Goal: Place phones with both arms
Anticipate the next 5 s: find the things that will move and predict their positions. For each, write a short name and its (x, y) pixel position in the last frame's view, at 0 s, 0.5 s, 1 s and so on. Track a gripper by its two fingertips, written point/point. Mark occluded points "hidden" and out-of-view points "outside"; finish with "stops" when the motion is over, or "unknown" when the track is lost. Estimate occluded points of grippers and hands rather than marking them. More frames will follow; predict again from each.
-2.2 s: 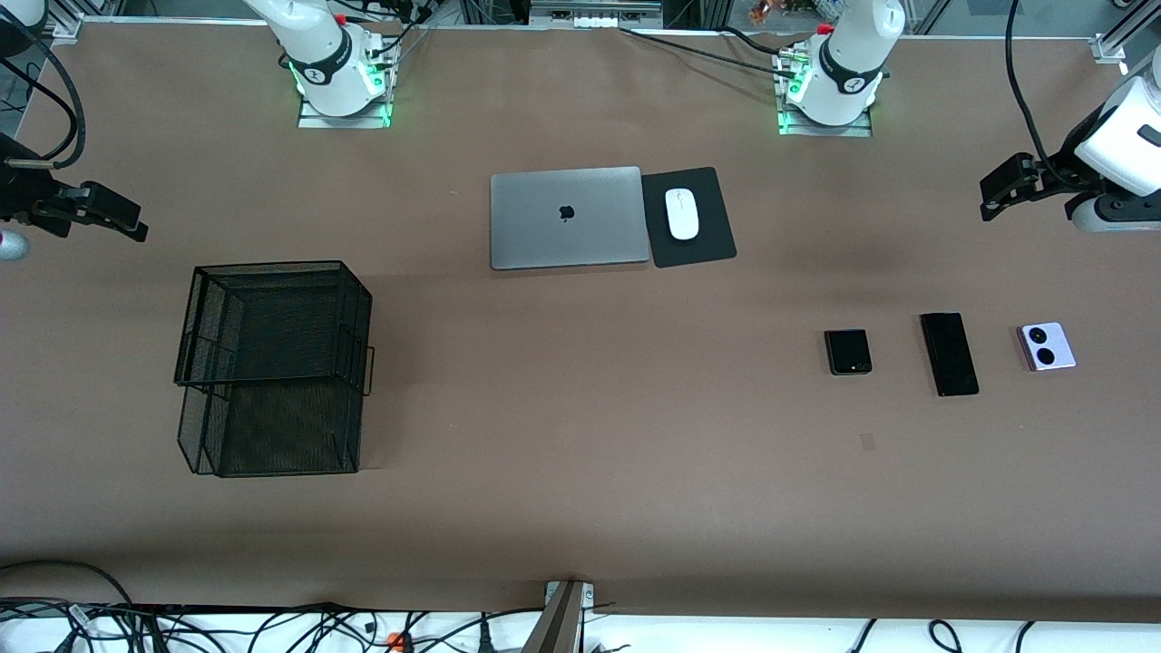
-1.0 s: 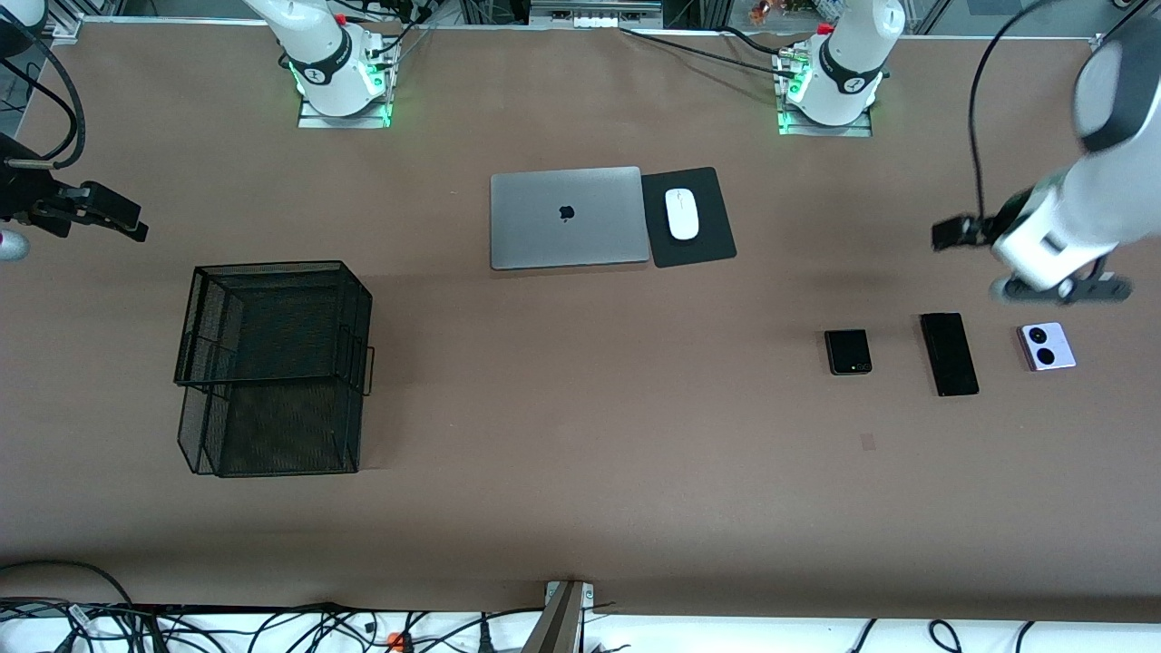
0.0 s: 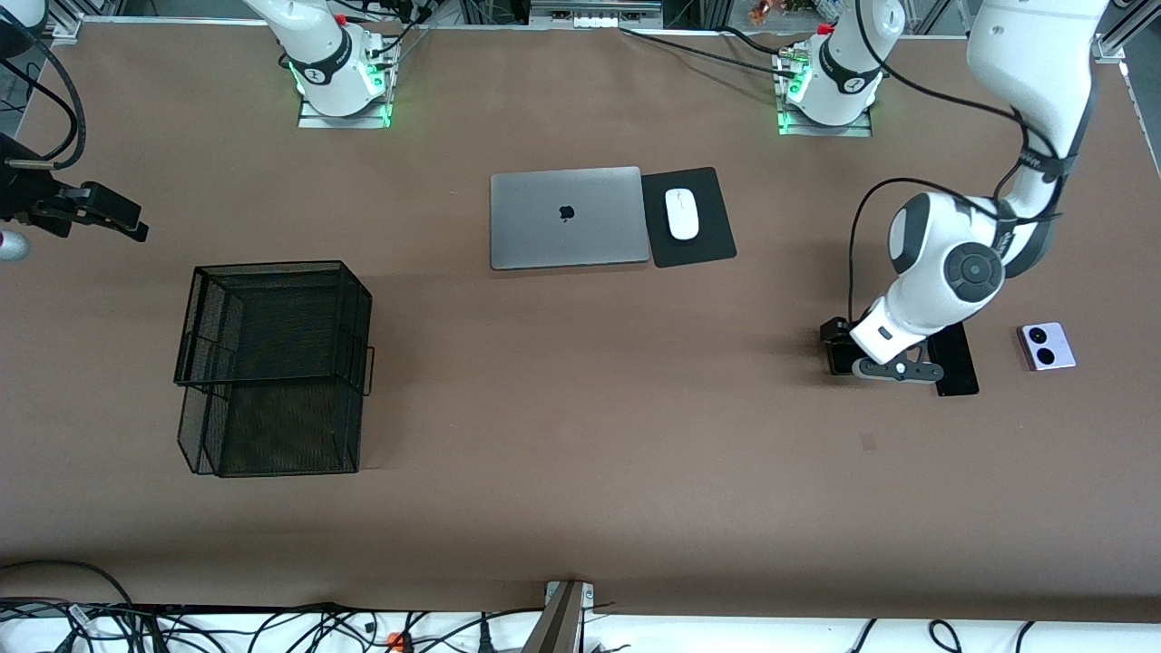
small black folded phone: (847, 352) (847, 352) (847, 352) (847, 352) (854, 354) hidden hidden hidden hidden (573, 328) (573, 328)
robot's left gripper: (829, 343)/(877, 347) (819, 348)/(865, 352) (823, 347)/(869, 350) (824, 347)/(862, 349) (833, 348)/(871, 350) (859, 349)/(905, 352) (762, 331)/(808, 341) (651, 311)/(696, 319) (555, 317)/(594, 322) stops
robot's right gripper: (71, 231)/(141, 236) (71, 231)/(142, 236) (71, 231)/(142, 236) (71, 231)/(142, 236) (71, 231)/(142, 236) (71, 231)/(142, 236) (71, 231)/(142, 236) (73, 232)/(143, 236) (74, 232)/(144, 237) (78, 235)/(147, 240) (99, 246)/(167, 249)

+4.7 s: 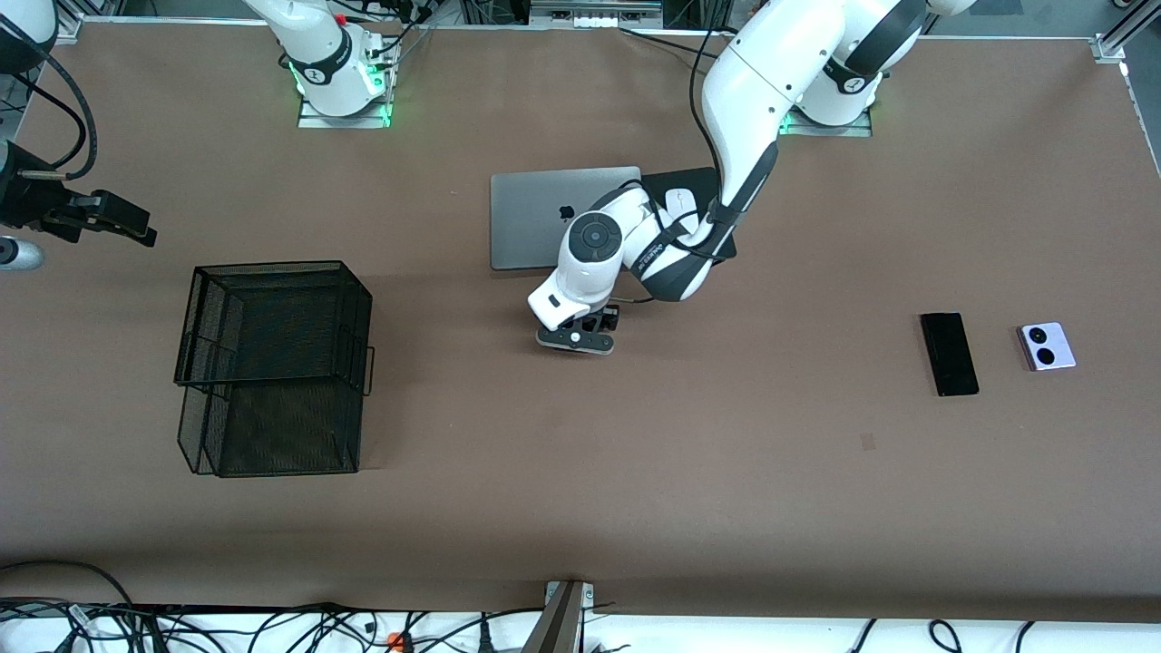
robot's left gripper: (551, 321)/(592, 328) (569, 318)/(618, 323) (688, 313)/(748, 306) (829, 289)/(900, 288) (900, 228)/(975, 235) (937, 237)/(1008, 246) (932, 236)/(1003, 246) (932, 234)/(1002, 244) stops
robot's right gripper: (81, 236)/(150, 241) (120, 254)/(187, 257) (205, 268)/(271, 271) (381, 280)/(442, 284) (505, 283)/(560, 294) (552, 296)/(602, 308) (553, 319)/(601, 331) (549, 329)/(595, 337) stops

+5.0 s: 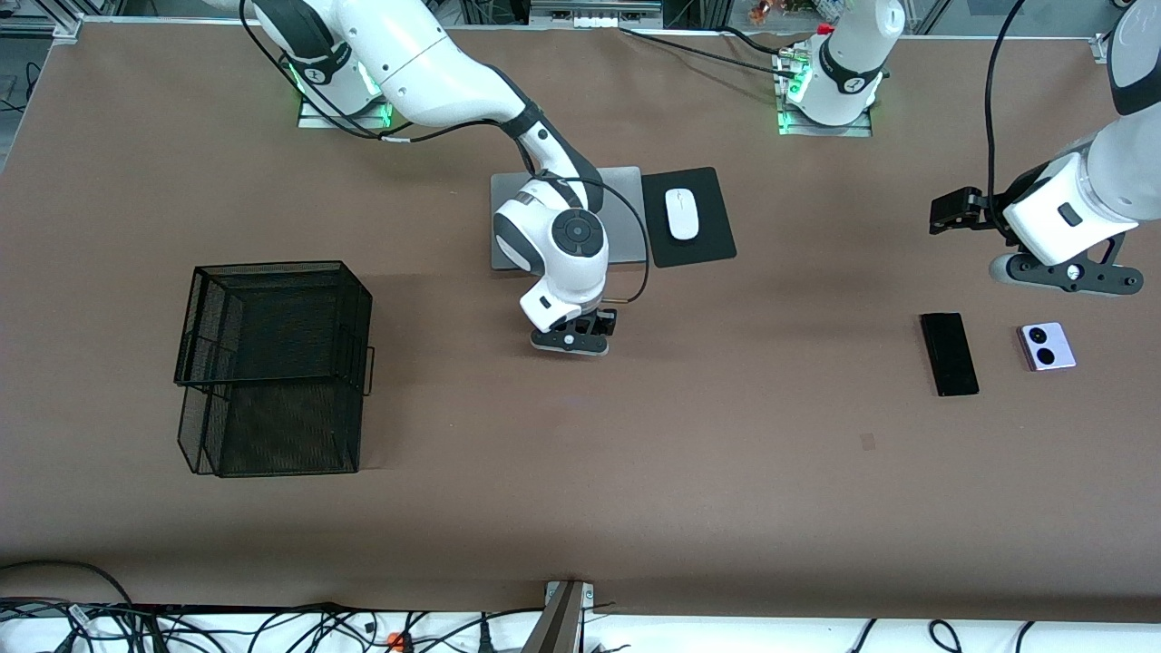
small black folded phone: (573, 328) hidden hidden hidden (212, 319) (214, 321) (218, 323) (221, 326) stops
robot's left gripper: (935, 226)/(1005, 236) (934, 226)/(1005, 236) (934, 226)/(1004, 236) (943, 234)/(1012, 242) (957, 317)/(1016, 324) (940, 345)/(989, 350) (934, 346)/(982, 351) stops
robot's right gripper: (554, 334)/(591, 339) (541, 335)/(580, 342) (496, 303)/(544, 312) (329, 299)/(383, 302) (186, 319)/(238, 317) (202, 327)/(248, 324) (206, 330)/(249, 327) (198, 331)/(243, 330) (179, 333)/(234, 333) (149, 316)/(208, 315) (95, 284)/(160, 282)

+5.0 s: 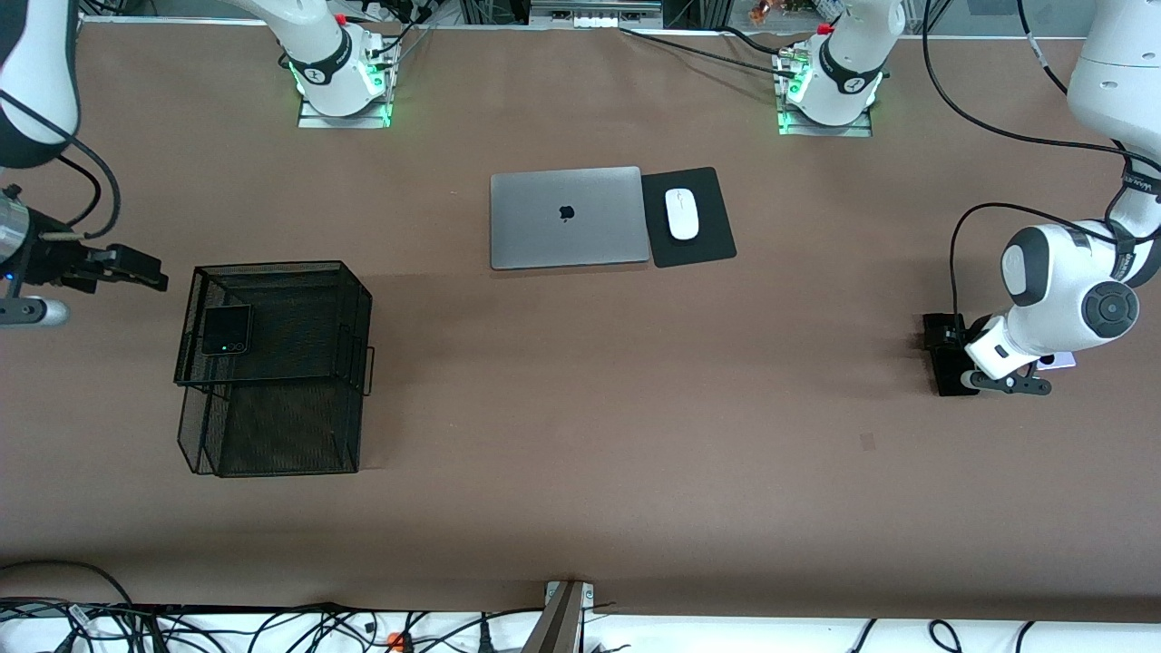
long black smartphone: (951, 354) (955, 355) (956, 355) (955, 355) (945, 360) (832, 370) (696, 372) (645, 375) (631, 379) stops
robot's left gripper: (928, 345)/(976, 351) (924, 348)/(969, 352) (929, 348)/(970, 351) (932, 347)/(971, 351) (924, 348)/(962, 354) (828, 364)/(868, 372) (668, 359)/(708, 360) (609, 366)/(645, 364) (609, 372)/(654, 368) (740, 371)/(792, 357) (912, 371)/(967, 362)
robot's right gripper: (96, 286)/(162, 284) (91, 280)/(157, 279) (93, 280)/(159, 279) (93, 280)/(158, 279) (94, 281)/(160, 279) (95, 281)/(161, 279) (95, 281)/(161, 279) (97, 281)/(163, 279) (100, 281)/(165, 281) (148, 292)/(213, 290) (283, 321)/(345, 325)

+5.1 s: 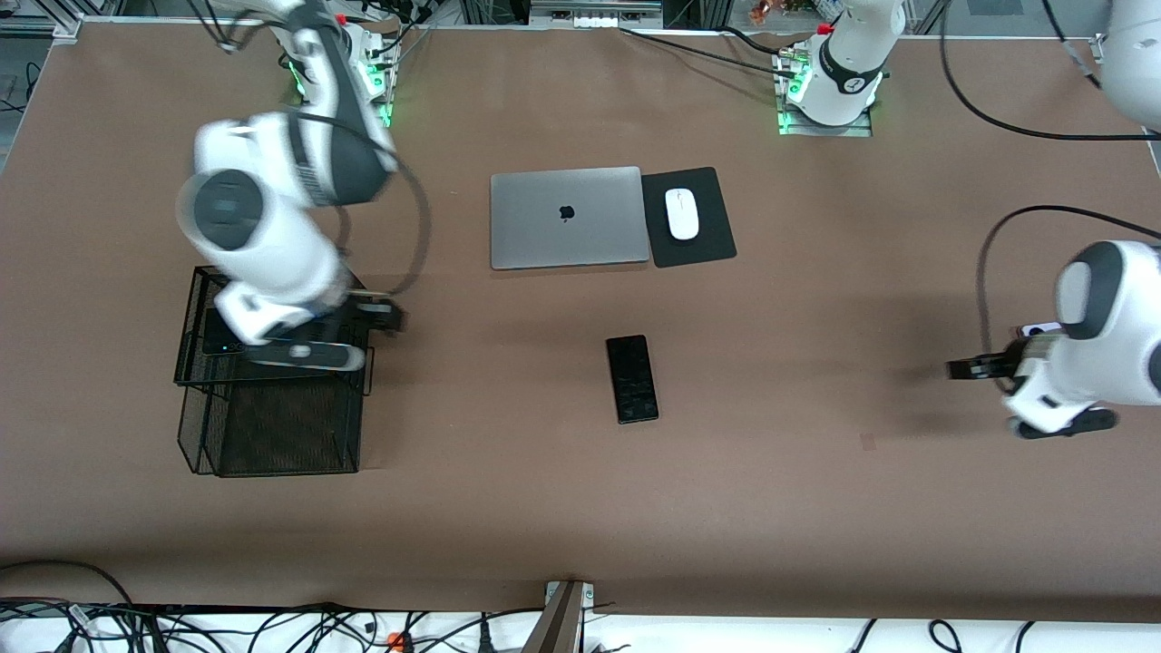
long black smartphone: (631, 379) (631, 379) (631, 379) (631, 379) (631, 379) (631, 379) (631, 379) (631, 379) (619, 382) (603, 375) (536, 362)
lavender folded phone: (1047, 346) (1047, 346) (1047, 346) (1047, 346) (1048, 346) (1051, 346) (1051, 346) (1052, 348) (1068, 345) (1048, 348) (898, 353)
robot's left gripper: (947, 367)/(1003, 358) (1026, 361)/(1078, 350) (1031, 358)/(1079, 350) (1024, 357)/(1071, 350) (1030, 352)/(1078, 346) (1028, 347)/(1074, 342) (1028, 347)/(1069, 343) (1028, 349)/(1067, 344) (1038, 346)/(1082, 344) (1024, 342)/(1074, 345) (878, 352)/(925, 357)
robot's right gripper: (321, 325)/(381, 331) (488, 328)/(543, 337) (591, 326)/(641, 331) (603, 346)/(652, 346) (601, 365)/(649, 362) (604, 363)/(651, 359) (610, 362)/(649, 358) (610, 362)/(648, 358) (596, 364)/(634, 363) (582, 351)/(625, 352) (513, 327)/(561, 330)

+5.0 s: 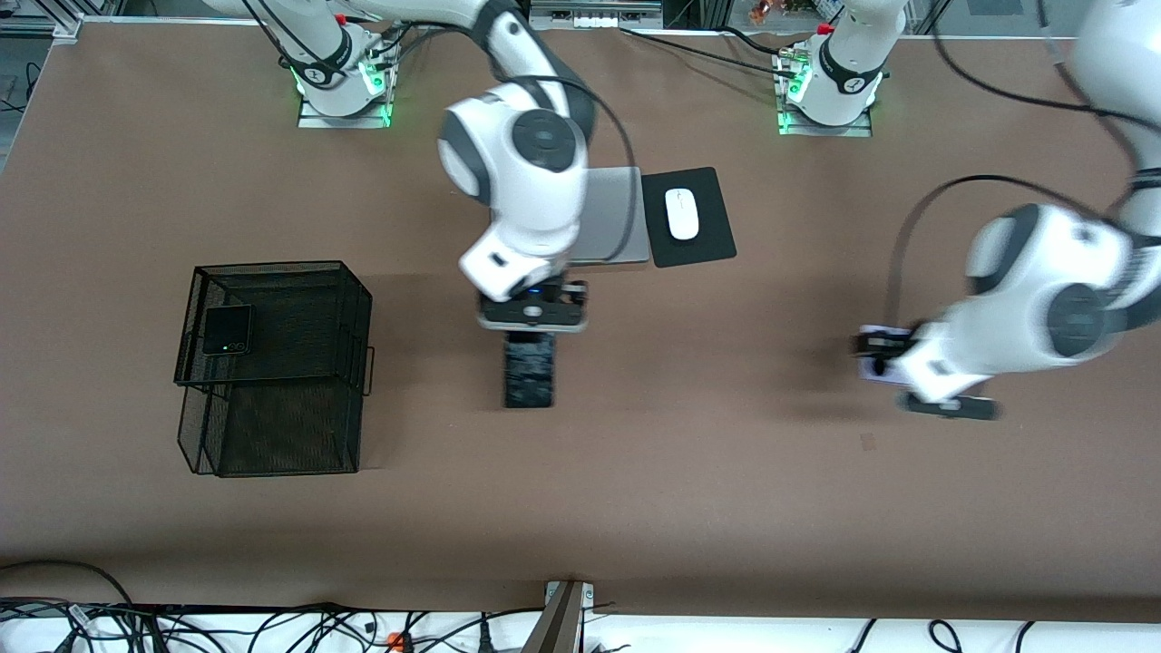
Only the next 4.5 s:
long black smartphone: (530, 361) (407, 328) (307, 303) (297, 310) (294, 319) stops
lavender folded phone: (885, 354) (728, 343) hidden hidden hidden (570, 317) stops
robot's left gripper: (863, 351)/(911, 356) (707, 339)/(752, 343) (573, 310)/(613, 315) (549, 312)/(587, 315) (552, 323)/(598, 326) (630, 328)/(683, 324) (755, 326)/(819, 326) (864, 319)/(933, 325) (964, 279)/(1040, 289) (1006, 234)/(1088, 240)
robot's right gripper: (505, 326)/(553, 329) (380, 291)/(430, 294) (278, 267)/(323, 268) (262, 274)/(305, 275) (264, 290)/(308, 293) (277, 296)/(318, 302) (270, 295)/(321, 303) (253, 286)/(309, 293) (356, 271)/(413, 285) (509, 281)/(558, 303)

